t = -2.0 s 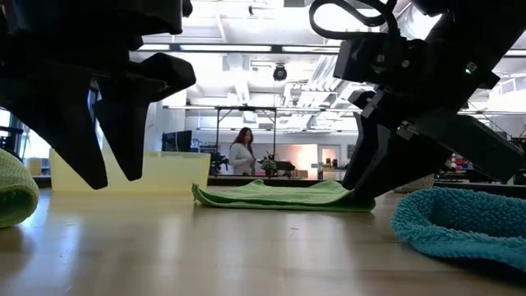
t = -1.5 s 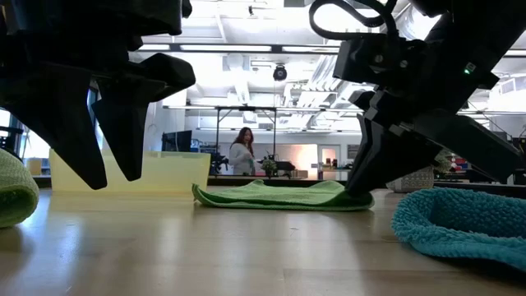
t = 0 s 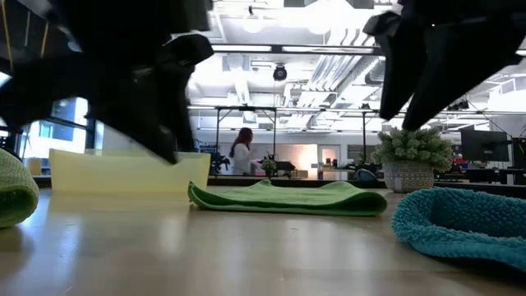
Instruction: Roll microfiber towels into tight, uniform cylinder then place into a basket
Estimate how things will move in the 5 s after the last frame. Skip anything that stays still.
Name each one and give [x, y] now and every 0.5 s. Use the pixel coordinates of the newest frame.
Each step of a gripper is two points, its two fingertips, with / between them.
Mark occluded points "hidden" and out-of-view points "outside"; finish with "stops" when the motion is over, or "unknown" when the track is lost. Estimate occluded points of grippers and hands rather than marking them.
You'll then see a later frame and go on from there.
green microfiber towel: [287, 199] [287, 199] [287, 199] [287, 199] [290, 199] [298, 199] [302, 200] stops
left gripper: [174, 163]/[188, 151] [218, 130]/[225, 124] [247, 124]/[250, 120] [238, 155]/[242, 152] [223, 186]/[230, 183] [230, 191]/[240, 187] [223, 183]/[241, 176] [213, 192]/[237, 180] [213, 202]/[238, 189] [214, 212]/[240, 199] [216, 214]/[235, 204]
right gripper: [408, 130]/[385, 118] [432, 148]/[419, 139] [425, 163]/[414, 158] [375, 175]/[364, 171] [346, 191]/[341, 186] [351, 183]/[342, 180] [384, 173]/[360, 166] [411, 182]/[373, 170] [409, 190]/[371, 176] [406, 198]/[369, 182] [401, 202]/[381, 193]

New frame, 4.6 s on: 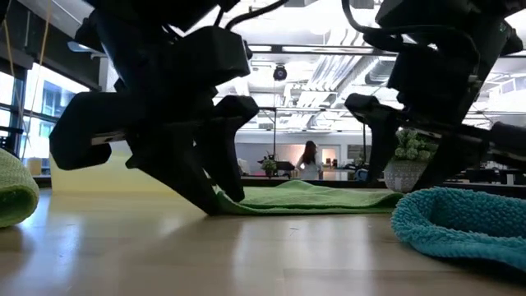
green microfiber towel: [302, 200] [303, 200] [307, 200] [299, 193] [296, 191] [295, 192] stops
left gripper: [214, 214]/[240, 201] [216, 214]/[233, 205] [228, 210]/[234, 206] [228, 188]/[234, 185] [228, 181]/[233, 178] [226, 183]/[231, 181] [220, 192]/[226, 189] [223, 191]/[228, 189] stops
right gripper: [406, 200]/[369, 183] [399, 203]/[384, 195] [400, 198]/[394, 193] [383, 188]/[381, 181] [382, 185]/[379, 179] [390, 189]/[385, 184] [362, 143]/[360, 140] [360, 178]/[355, 174] [359, 195]/[353, 188] [360, 199]/[353, 190] [361, 204]/[353, 191]

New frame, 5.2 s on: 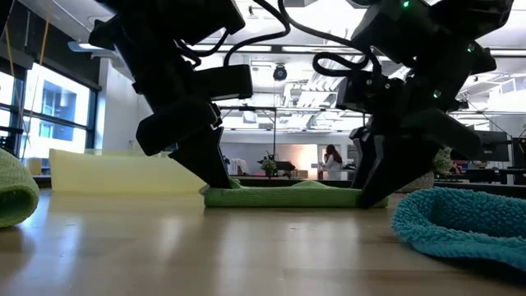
left gripper: [225, 191]/[230, 188] [217, 186]/[226, 181] [220, 178]/[233, 170] [218, 198]/[229, 188] [217, 206]/[227, 194] [218, 200]/[225, 192] [221, 184]/[225, 178] [225, 189]/[226, 182] [221, 198]/[222, 191] [213, 200]/[214, 192] [204, 202]/[203, 193]
right gripper: [362, 206]/[353, 192] [359, 206]/[354, 193] [358, 206]/[355, 195] [358, 206]/[355, 195] [358, 206]/[355, 195] [362, 205]/[360, 194] [371, 202]/[371, 192] [366, 198]/[367, 189] [364, 196]/[365, 188] [366, 193]/[366, 184] [371, 189]/[369, 181]

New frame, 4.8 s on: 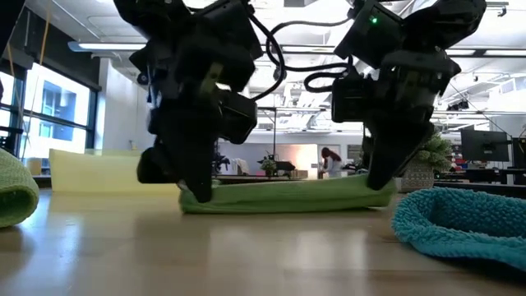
green microfiber towel: [288, 197] [282, 196] [277, 196] [273, 195] [276, 193] [275, 192] [273, 193] [273, 193] [275, 194] [277, 193] [271, 194]
left gripper: [204, 201]/[204, 193] [204, 202]/[201, 194] [203, 203]/[199, 194] [203, 203]/[197, 195] [203, 203]/[197, 195] [203, 203]/[197, 195] [203, 203]/[197, 195] [203, 203]/[197, 195] [206, 203]/[197, 195] [207, 203]/[197, 195] [208, 203]/[192, 193]
right gripper: [374, 189]/[372, 181] [367, 189]/[364, 180] [359, 189]/[355, 179] [355, 186]/[348, 176] [365, 172]/[347, 164] [360, 174]/[340, 165] [345, 192]/[330, 179] [346, 200]/[331, 182] [361, 200]/[349, 180] [369, 158]/[346, 153] [360, 174]/[337, 167]

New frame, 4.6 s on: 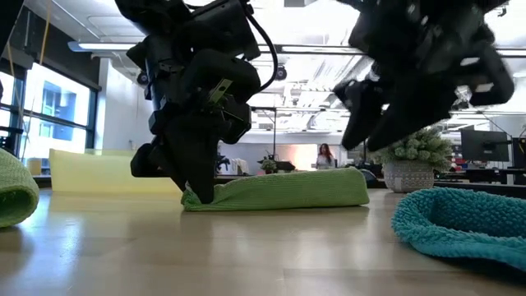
green microfiber towel: [278, 192] [269, 194] [262, 195] [260, 193] [260, 190] [258, 189] [257, 189] [254, 187] [249, 188] [252, 192] [254, 193]
left gripper: [207, 203]/[196, 195] [208, 203]/[191, 193] [208, 200]/[186, 189] [199, 187]/[181, 176] [168, 194]/[168, 187] [197, 150]/[202, 145] [191, 130]/[194, 121] [207, 103]/[206, 84] [204, 144]/[211, 137] [188, 195]/[201, 178] [195, 202]/[202, 193]
right gripper: [371, 150]/[345, 148] [357, 181]/[335, 172] [345, 205]/[327, 192] [333, 203]/[328, 193] [331, 203]/[328, 193] [329, 203]/[327, 193] [326, 203]/[325, 193] [322, 201]/[321, 193] [316, 201]/[315, 192] stops

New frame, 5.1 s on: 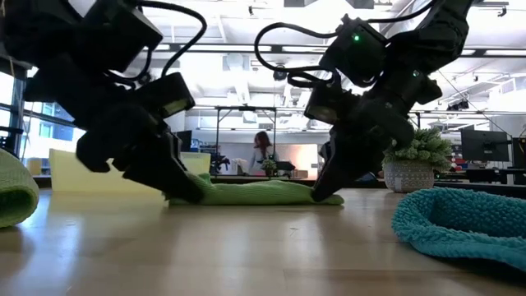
green microfiber towel: [254, 193] [258, 191] [257, 191] [259, 190] [262, 187] [256, 185] [249, 187] [244, 187] [244, 187] [234, 190] [252, 187]
left gripper: [197, 201]/[202, 195] [206, 198]/[207, 192] [208, 198]/[209, 191] [208, 194]/[209, 187] [212, 183]/[208, 178] [214, 177]/[206, 176] [207, 182]/[199, 180] [204, 184]/[195, 182] [203, 187]/[194, 183] [179, 193]/[168, 187] [201, 192]/[192, 186]
right gripper: [316, 201]/[314, 192] [341, 154]/[327, 153] [330, 180]/[319, 169] [330, 195]/[323, 182] [332, 194]/[331, 184] [326, 190]/[325, 182] [326, 178]/[321, 172] [337, 154]/[320, 150] [324, 193]/[307, 174] [324, 197]/[321, 181] [328, 182]/[326, 173]

